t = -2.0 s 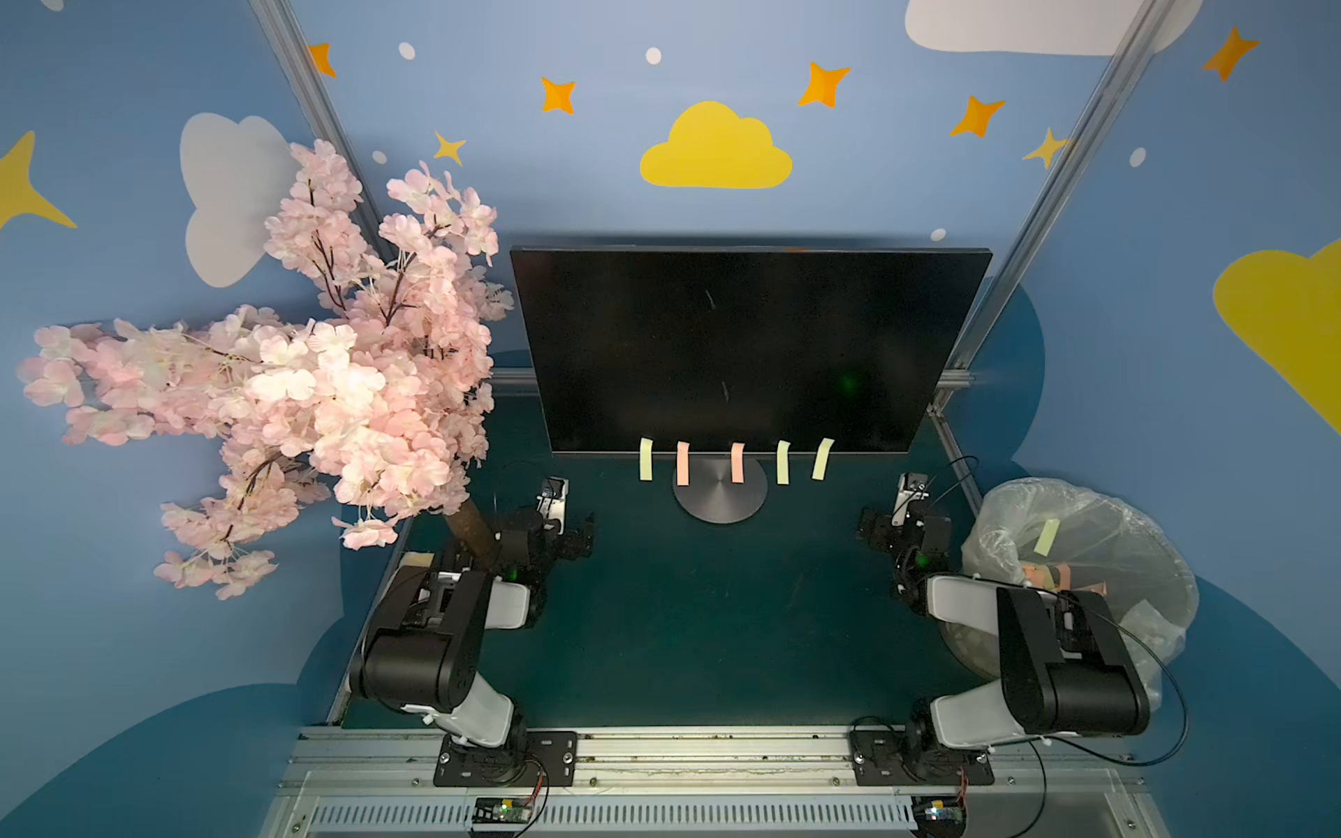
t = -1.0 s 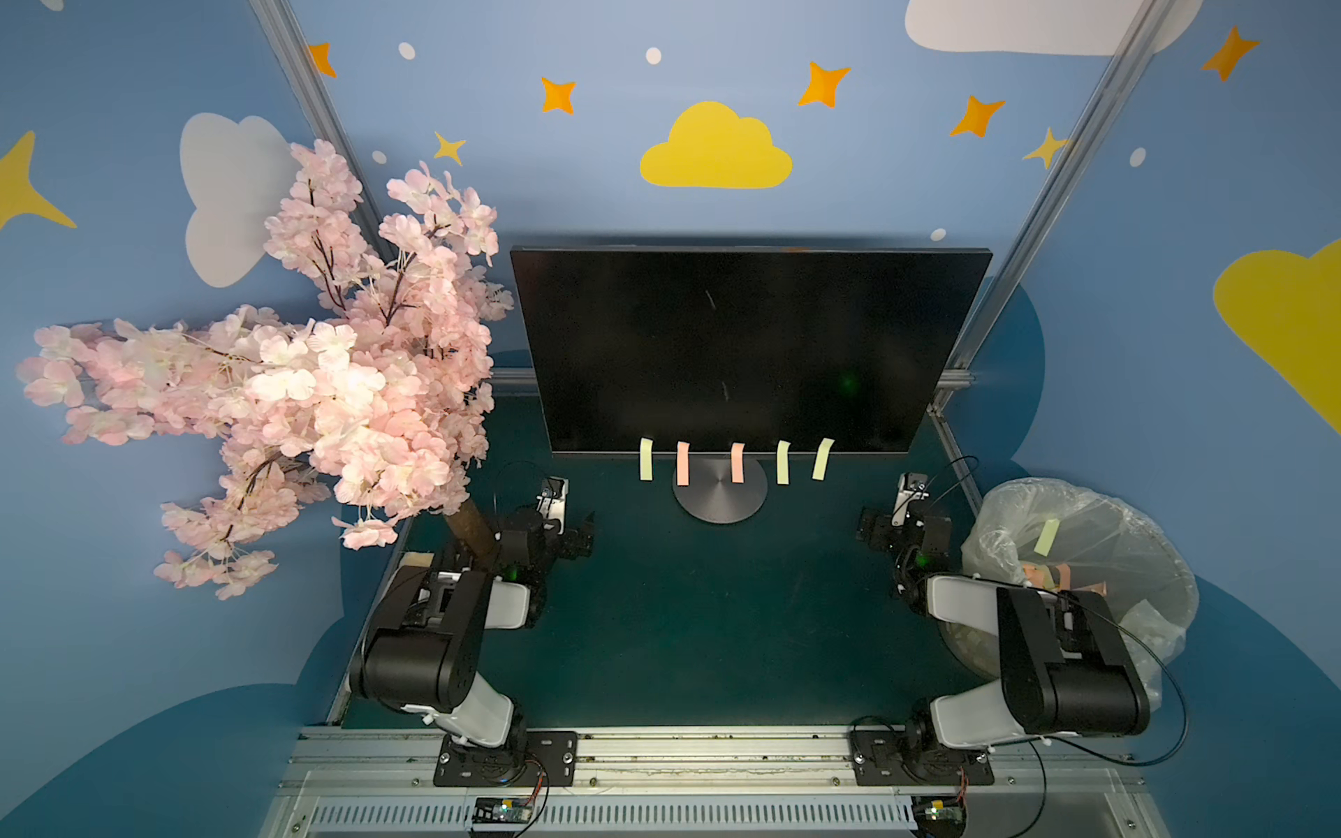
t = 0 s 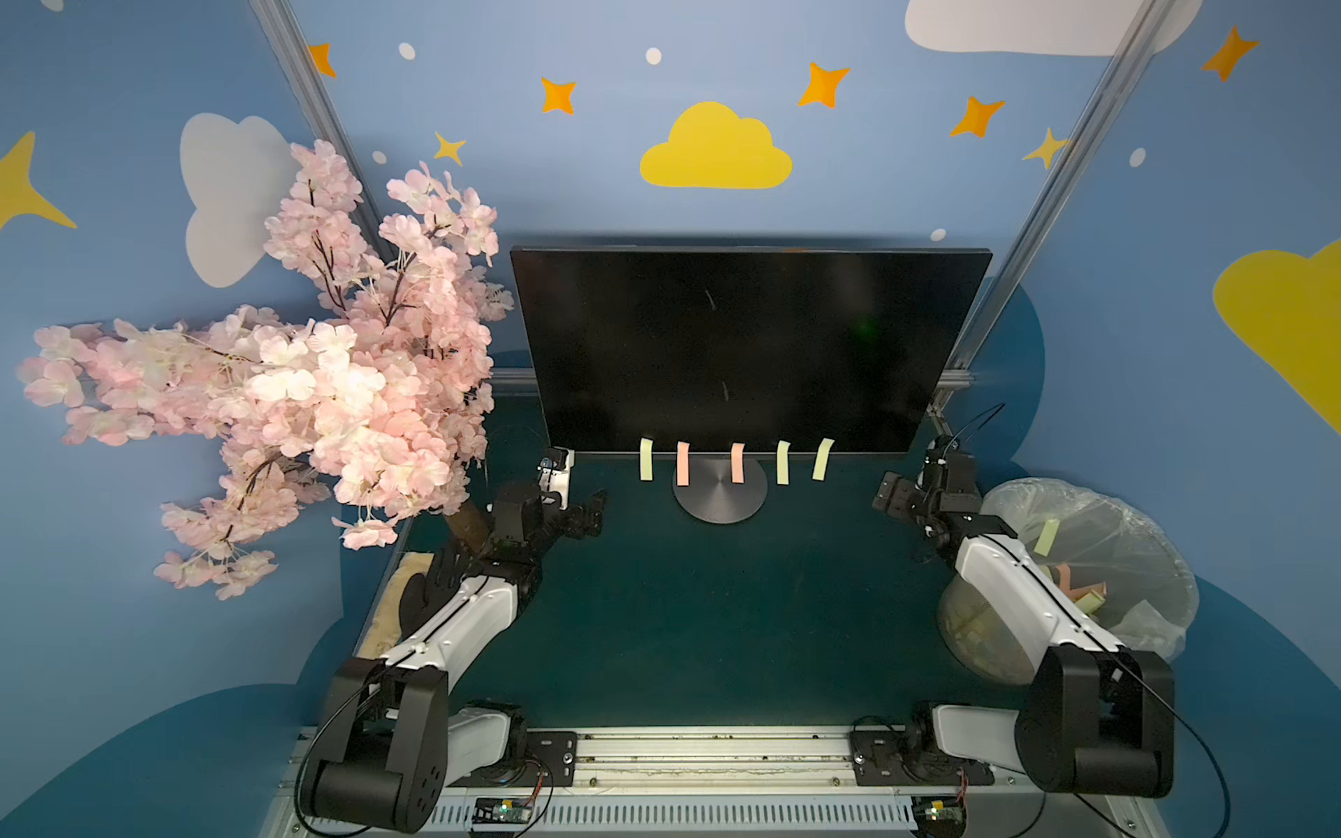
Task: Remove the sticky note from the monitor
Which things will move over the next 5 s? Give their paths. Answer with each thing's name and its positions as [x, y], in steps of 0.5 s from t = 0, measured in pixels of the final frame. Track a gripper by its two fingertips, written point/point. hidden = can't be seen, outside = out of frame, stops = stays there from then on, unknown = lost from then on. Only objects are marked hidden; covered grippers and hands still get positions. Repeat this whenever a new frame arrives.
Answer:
trash bin with plastic liner: [1064, 587] [1064, 587] [1064, 587] [1064, 587] [1064, 587] [1062, 599] [989, 574] [966, 557] [953, 549] stops
left gripper: [608, 494]/[601, 517] [614, 509]/[609, 534] [616, 518]/[612, 542] [618, 520]/[614, 543] [622, 522]/[618, 545] [622, 522]/[618, 545] [622, 520]/[620, 545] [624, 520]/[622, 543] [627, 517]/[627, 541] [631, 517]/[633, 534] [633, 503]/[637, 515]
right gripper: [882, 480]/[874, 503] [893, 493]/[883, 518] [943, 475]/[930, 502] [975, 478]/[962, 505] [976, 509]/[966, 532] [972, 522]/[966, 536] [924, 505]/[918, 515] [893, 499]/[888, 509] [876, 492]/[870, 503] [874, 453]/[865, 480] [844, 432]/[840, 448]

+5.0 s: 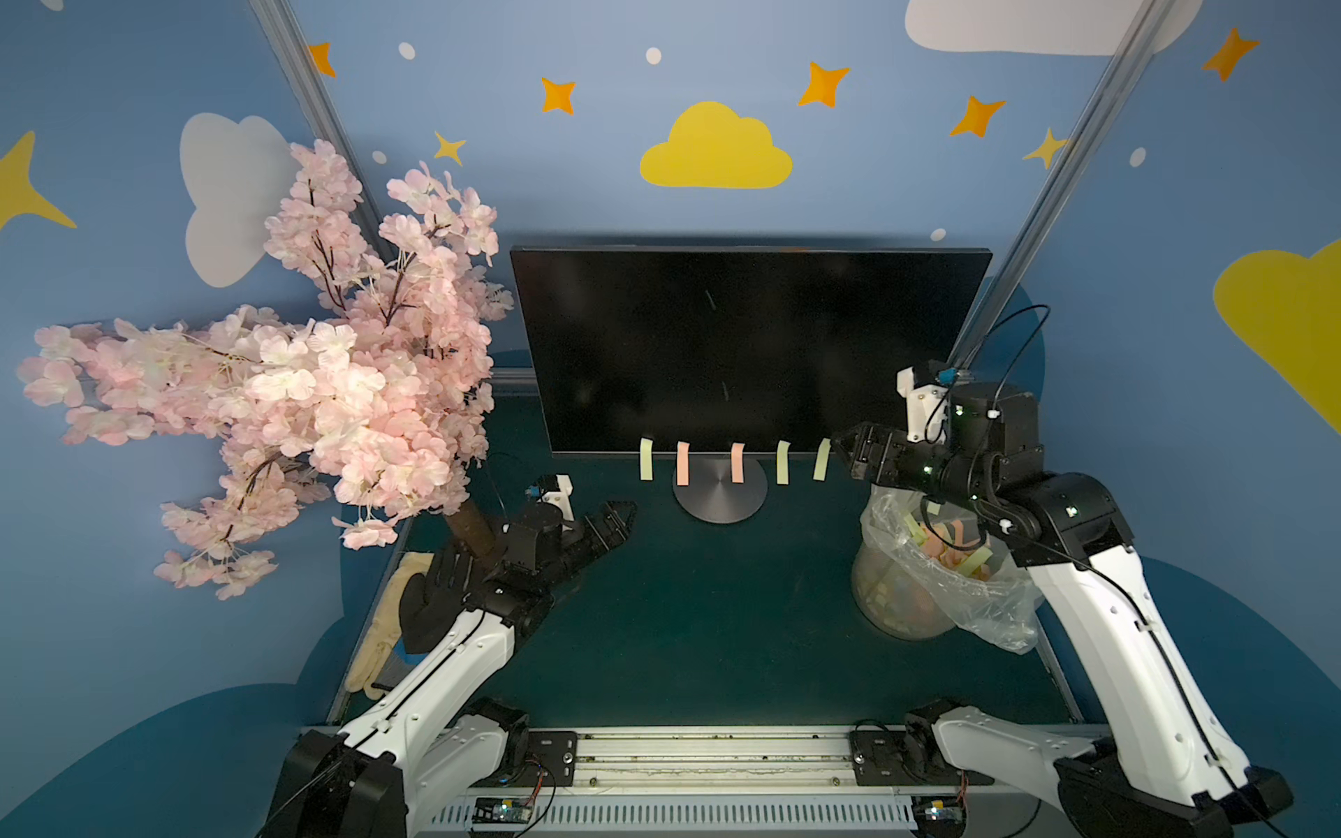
green sticky note: [645, 459] [645, 459] [645, 459] [645, 458] [644, 457] [640, 457] [657, 451] [706, 443] [788, 428] [874, 437] [931, 480]
left gripper: [633, 503]/[637, 515] [638, 476]/[646, 487] [640, 466]/[651, 478] [641, 465]/[650, 476] [640, 465]/[647, 473] [637, 465]/[644, 471] [654, 460]/[659, 467] [702, 453]/[704, 460] [782, 439]/[784, 445] [868, 445]/[870, 451] [925, 485]/[925, 492]
right gripper: [844, 432]/[840, 448] [760, 472]/[754, 486] [727, 487]/[721, 499] [723, 489]/[717, 499] [723, 490]/[717, 500] [723, 490]/[717, 501] [742, 486]/[736, 497] [786, 477]/[780, 489] [881, 470]/[875, 487] [966, 473]/[955, 494] [998, 476]/[984, 499]

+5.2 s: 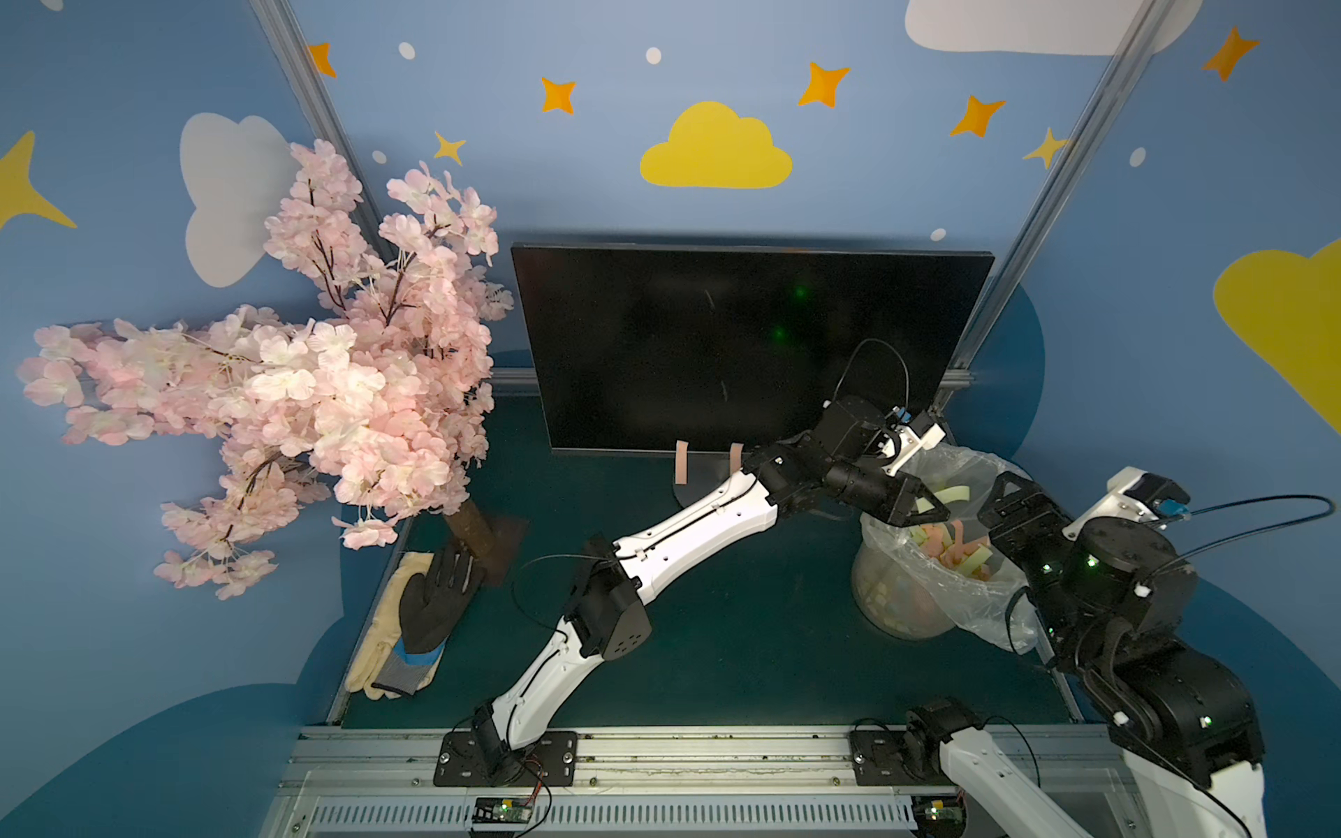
green sticky note: [945, 499] [970, 559] [972, 561] [972, 561] [972, 561] hidden hidden hidden hidden hidden hidden
left gripper: [939, 503]/[939, 509] [955, 490]/[974, 522] [932, 462]/[950, 489] [852, 441]/[867, 463] [746, 445]/[754, 464] [673, 462]/[682, 478] [656, 474]/[665, 488] [675, 468]/[686, 480] stops
right gripper: [1002, 476]/[987, 499] [1002, 478]/[987, 501] [1004, 476]/[989, 500] [971, 458]/[958, 479] [896, 433]/[886, 451] [793, 447]/[785, 459] [736, 477]/[730, 488] [723, 484]/[717, 495] [723, 487]/[717, 497] stops

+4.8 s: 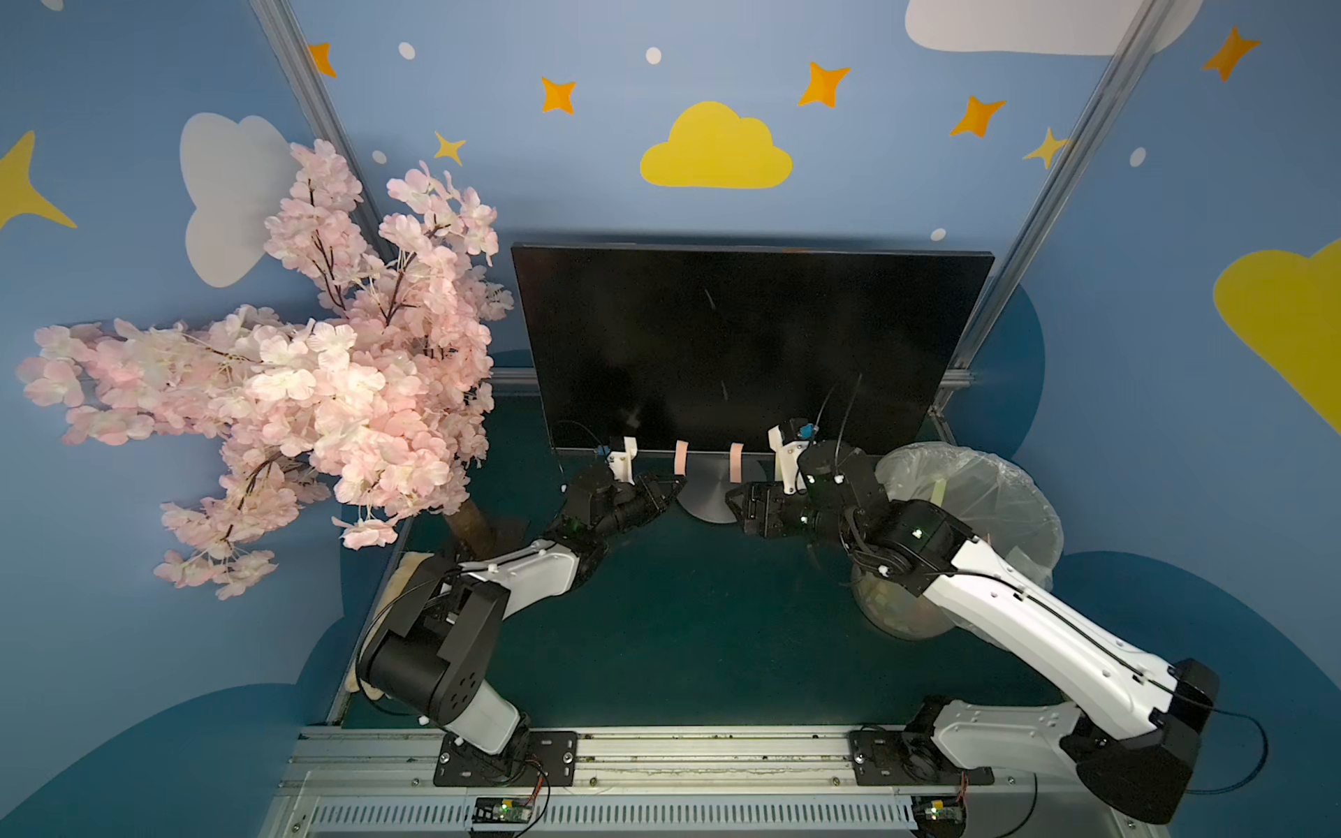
pink sticky note: [681, 461] [681, 457] [695, 457] [758, 430] [865, 423] [953, 468] [958, 534] stops
left gripper: [679, 478]/[683, 482] [683, 471]/[687, 478] [697, 475]/[701, 481] [757, 450]/[762, 457] [857, 444]/[860, 450] [941, 478]/[944, 486] [952, 493]/[962, 508] [947, 473]/[971, 498] [892, 455]/[913, 481] [771, 467]/[785, 485] [722, 477]/[733, 489]
right gripper: [731, 490]/[725, 501] [733, 490]/[727, 501] [772, 478]/[766, 490] [852, 468]/[844, 484] [934, 469]/[925, 489] [989, 478]/[977, 501] [1009, 479]/[996, 503] [1013, 476]/[999, 501] [989, 464]/[977, 487] [896, 446]/[887, 461] [808, 458]/[802, 470]

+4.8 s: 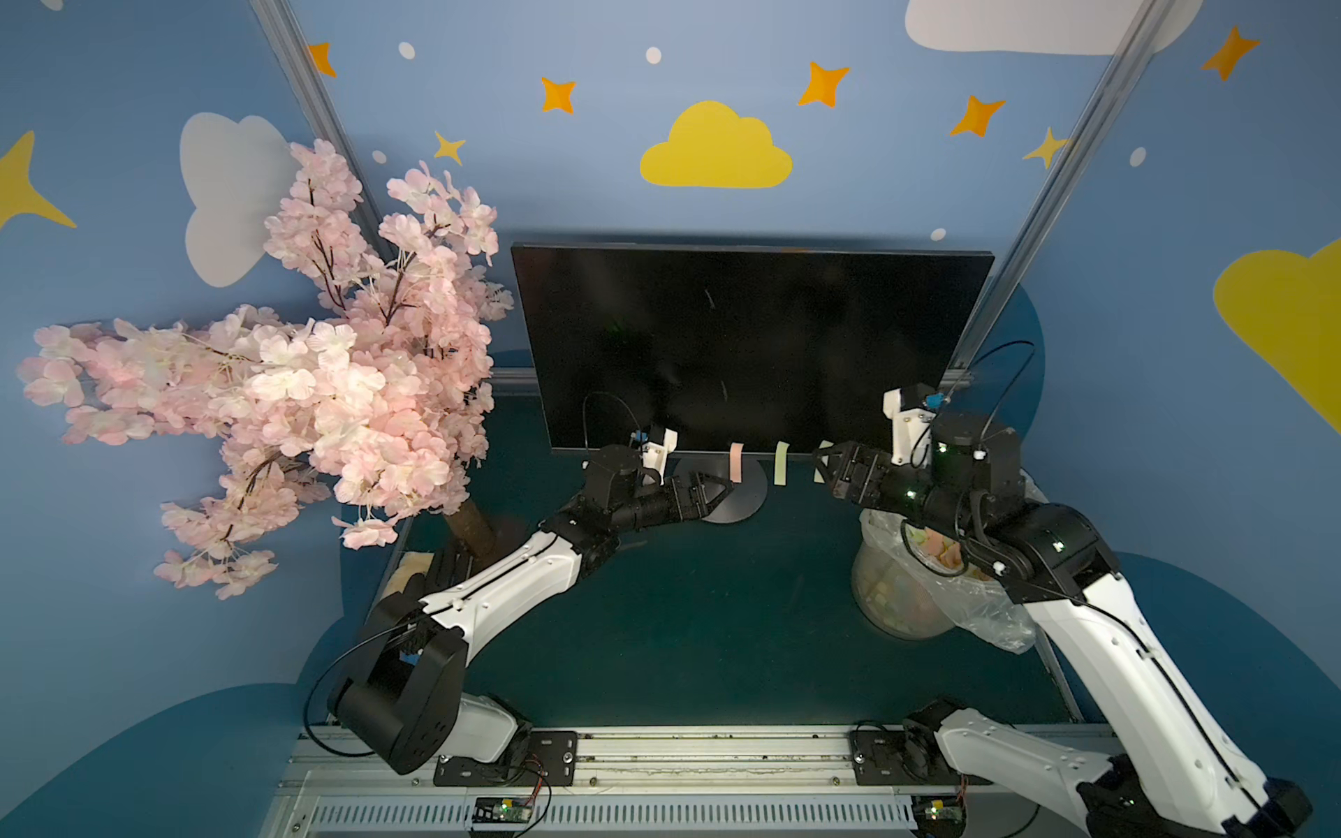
pink sticky note: [735, 463] [735, 463] [735, 463] [735, 463] [735, 461] [737, 463] [757, 453] [810, 427] [911, 452] [940, 504] [937, 536]
left gripper: [721, 478]/[731, 490] [726, 475]/[736, 486] [732, 471]/[741, 481] [735, 467]/[743, 474] [735, 469]/[740, 475] [737, 475]/[741, 481] [754, 466]/[758, 472] [805, 441]/[807, 447] [902, 465]/[904, 472] [943, 475]/[959, 491] [933, 460]/[959, 482]
right gripper: [824, 450]/[817, 463] [777, 473]/[771, 484] [748, 490]/[742, 500] [756, 492]/[750, 503] [762, 492]/[756, 503] [777, 492]/[771, 503] [819, 487]/[813, 499] [887, 474]/[878, 489] [968, 475]/[957, 496] [1005, 479]/[993, 502] [1016, 483]/[1004, 507]

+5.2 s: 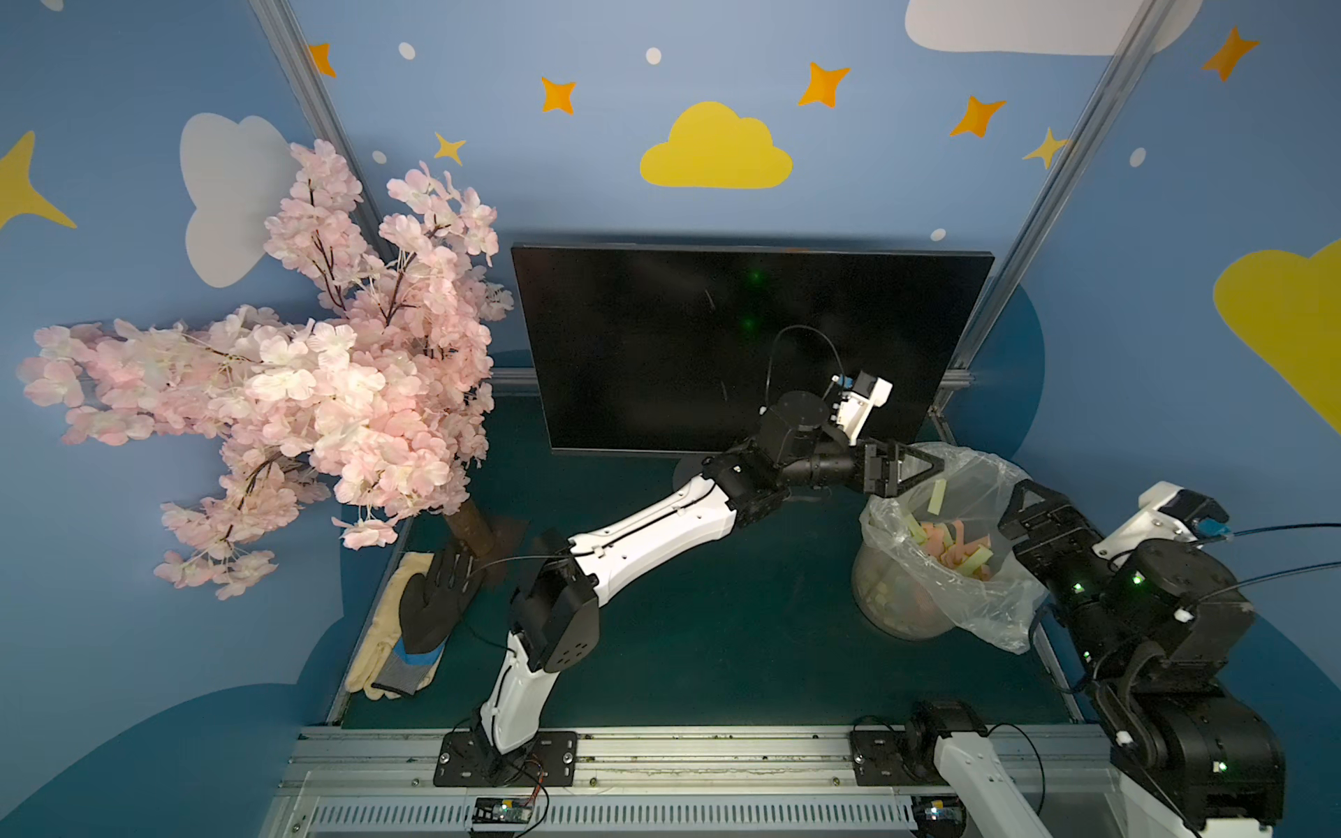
green sticky note: hidden [782, 463] [782, 463] [782, 463] [782, 463] [782, 463] [782, 463] [782, 464] [783, 467] [798, 461] [821, 438]
left gripper: [920, 446]/[945, 467] [838, 432]/[862, 446] [775, 470]/[788, 485] [764, 479]/[773, 491] [770, 475]/[778, 485] [776, 469]/[784, 477] [780, 470]/[784, 476] [782, 474]/[786, 478] [783, 480]/[787, 484] [795, 476]/[799, 483] [815, 455]/[819, 461]
right gripper: [1020, 484]/[1008, 509] [968, 467]/[958, 489] [867, 458]/[860, 474] [806, 478]/[800, 490] [795, 488]/[788, 499] [799, 488]/[792, 499] [801, 488]/[794, 499] [805, 488]/[799, 499] [823, 490]/[817, 501] [855, 490]/[848, 503] [880, 488]/[872, 501]

